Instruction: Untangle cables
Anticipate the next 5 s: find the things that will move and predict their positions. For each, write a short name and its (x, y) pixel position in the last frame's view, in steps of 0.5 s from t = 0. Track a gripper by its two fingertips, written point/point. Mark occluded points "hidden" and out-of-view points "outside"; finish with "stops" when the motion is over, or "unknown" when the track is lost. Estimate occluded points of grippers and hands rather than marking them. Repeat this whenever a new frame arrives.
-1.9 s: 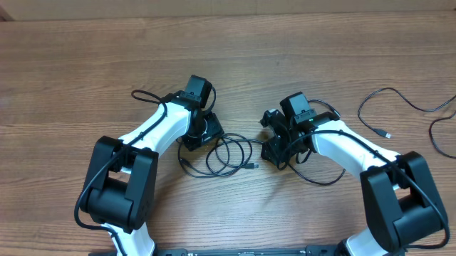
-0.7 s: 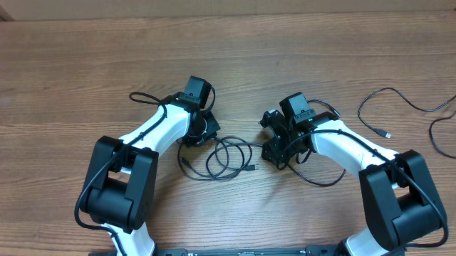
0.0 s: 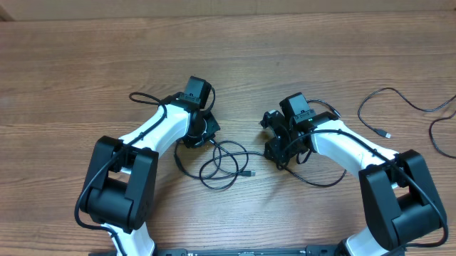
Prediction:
long black cable with silver plugs: (276, 154) (276, 154) (279, 156) (282, 141) (280, 155) (276, 176) (278, 176) (278, 176) (278, 177) (277, 177) (283, 169)
short black USB cable: (209, 161) (209, 161) (210, 161) (212, 158) (207, 160) (201, 164) (201, 164) (201, 164) (201, 163) (200, 163) (200, 158)
robot's right gripper: (266, 156)/(276, 149) (264, 164)/(271, 157) (271, 161)/(271, 161) (264, 119)/(264, 119) (255, 97)/(255, 97) (274, 69)/(274, 69) (273, 122)/(284, 115) (257, 155)/(267, 147) (250, 158)/(260, 146) (256, 152)/(256, 152) (272, 139)/(272, 139)

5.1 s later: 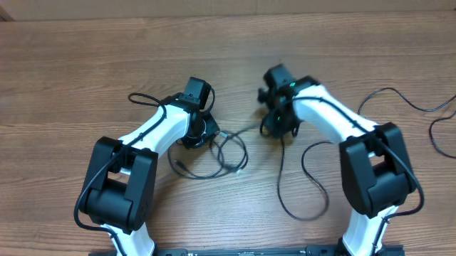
long black cable with silver plugs: (285, 166) (282, 162) (279, 158) (277, 156) (276, 156) (276, 156) (276, 156) (276, 156) (275, 155) (274, 153) (271, 139)
short black USB cable: (200, 156) (193, 158) (186, 159) (184, 160) (185, 160) stops
robot's left gripper: (205, 139)/(209, 137) (179, 148)/(181, 146) (158, 155)/(161, 152) (150, 157)/(153, 155) (168, 156)/(179, 150) (178, 144)/(189, 139) (190, 144)/(196, 141) (191, 143)/(193, 142) (191, 144)/(193, 144) (191, 145)/(194, 143) (191, 145)/(198, 142)
robot's right gripper: (277, 129)/(277, 129) (300, 115)/(300, 115) (309, 109)/(309, 109) (276, 106)/(291, 108) (227, 104)/(249, 116) (211, 110)/(230, 122) (202, 115)/(218, 126) (201, 113)/(213, 123) (206, 116)/(210, 119) (213, 118)/(213, 118) (213, 92)/(213, 92)

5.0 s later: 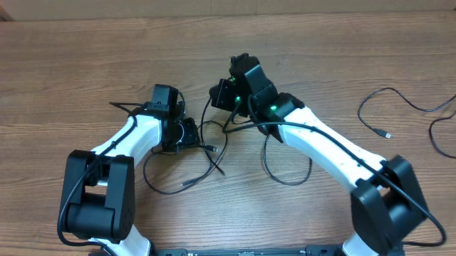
long black cable with silver plugs: (271, 139) (278, 126) (290, 121) (319, 130) (341, 135) (338, 130) stops
robot's left gripper: (191, 145)/(198, 142) (192, 145)/(193, 145) (191, 145)/(193, 145) (191, 145)/(194, 144) (191, 145)/(196, 143) (193, 146)/(194, 146) (181, 152)/(189, 148) (162, 161)/(182, 154) (135, 166)/(165, 151) (135, 146)/(163, 131) (135, 138)/(163, 123)
robot's right gripper: (213, 92)/(213, 92) (222, 74)/(222, 74) (262, 65)/(262, 65) (328, 80)/(328, 80) (345, 81)/(365, 99) (306, 96)/(321, 105) (248, 134)/(267, 138) (215, 155)/(234, 150) (192, 159)/(206, 144) (192, 160)/(204, 146) (198, 155)/(199, 154)

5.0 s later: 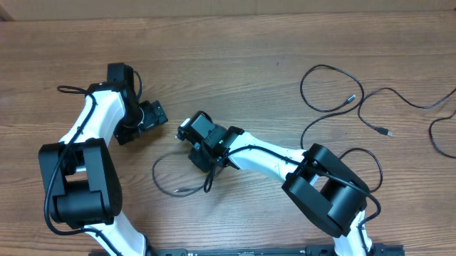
short black USB cable: (194, 161) (203, 143) (212, 126) (248, 105) (287, 96) (288, 103) stops
robot's right gripper: (198, 155)/(199, 154) (202, 151)/(202, 151) (245, 112)/(245, 112) (301, 88)/(301, 88) (345, 88)/(357, 94) (334, 82)/(367, 99) (334, 82)/(367, 99) (334, 82)/(367, 99) (335, 81)/(368, 98) (380, 73)/(419, 94) (399, 99)/(439, 119)

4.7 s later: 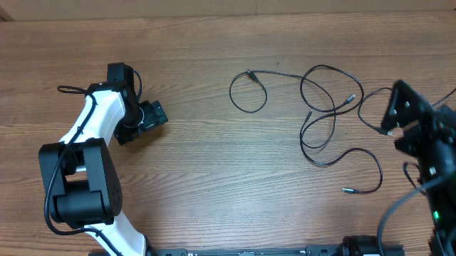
robot's left gripper: (135, 138)/(163, 123) (135, 138)/(163, 123) (135, 138)/(163, 123) (135, 138)/(163, 123) (135, 138)/(163, 123) (135, 138)/(163, 123) (135, 138)/(163, 123) (136, 133)/(165, 117) (118, 119)/(153, 103) (146, 107)/(175, 97) (154, 139)/(183, 136)
robot's right gripper: (399, 87)/(439, 108) (389, 121)/(428, 139) (376, 124)/(409, 131) (346, 141)/(390, 132) (321, 146)/(357, 141) stops

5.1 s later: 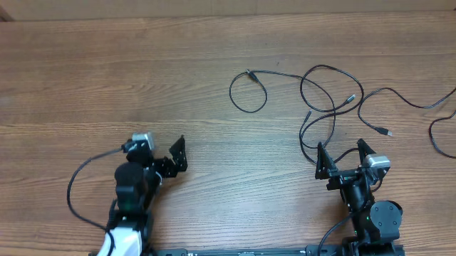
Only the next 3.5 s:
robot's left gripper: (152, 144)/(182, 140) (148, 161)/(179, 158) (135, 149)/(172, 153) stops

